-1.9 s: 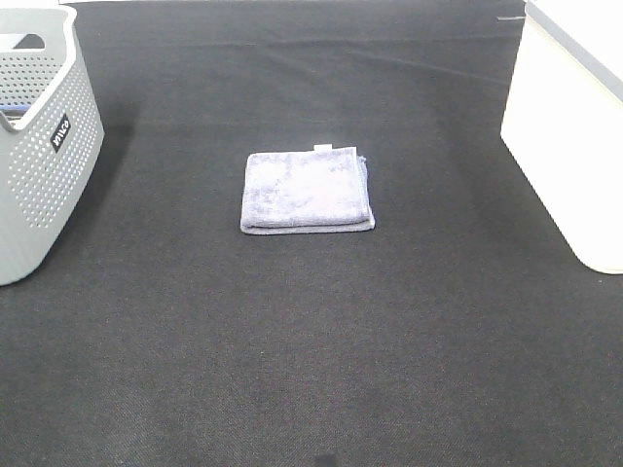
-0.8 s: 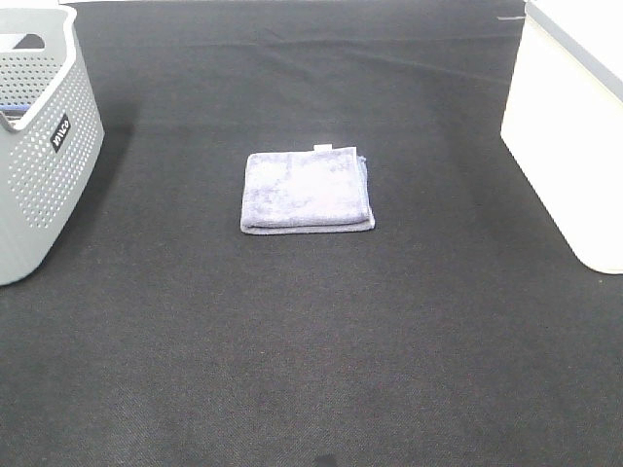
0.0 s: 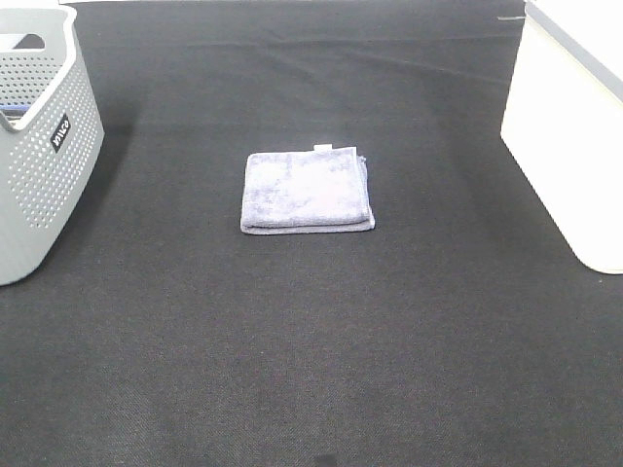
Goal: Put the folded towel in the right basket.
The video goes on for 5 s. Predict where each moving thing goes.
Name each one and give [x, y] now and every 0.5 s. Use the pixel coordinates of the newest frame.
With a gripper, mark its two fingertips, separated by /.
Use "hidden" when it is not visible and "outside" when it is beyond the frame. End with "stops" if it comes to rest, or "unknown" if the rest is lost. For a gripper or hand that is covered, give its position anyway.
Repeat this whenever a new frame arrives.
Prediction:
black robot gripper: outside outside outside outside outside outside outside [433, 41]/[495, 47] [389, 94]/[444, 103] [362, 134]/[413, 145] [347, 164]/[394, 176]

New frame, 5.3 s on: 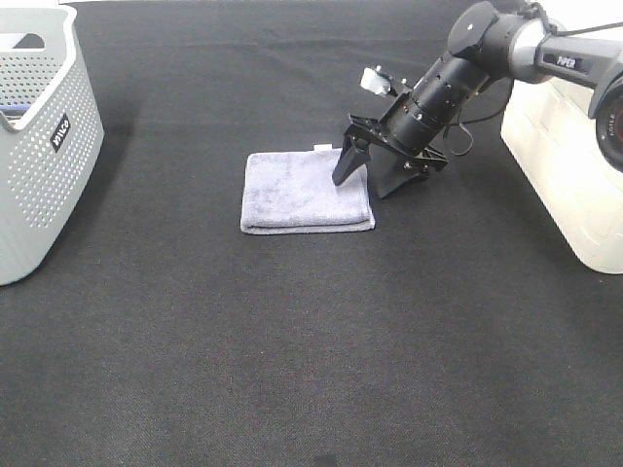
folded lavender towel: [307, 191] [306, 191] [305, 190] [344, 126] [395, 46] hidden [612, 37] [617, 53] hidden hidden hidden
black robot gripper: [337, 184]/[381, 197] [328, 187]/[359, 192] [338, 191]/[343, 191] [348, 105]/[353, 106] outside outside outside outside outside outside outside

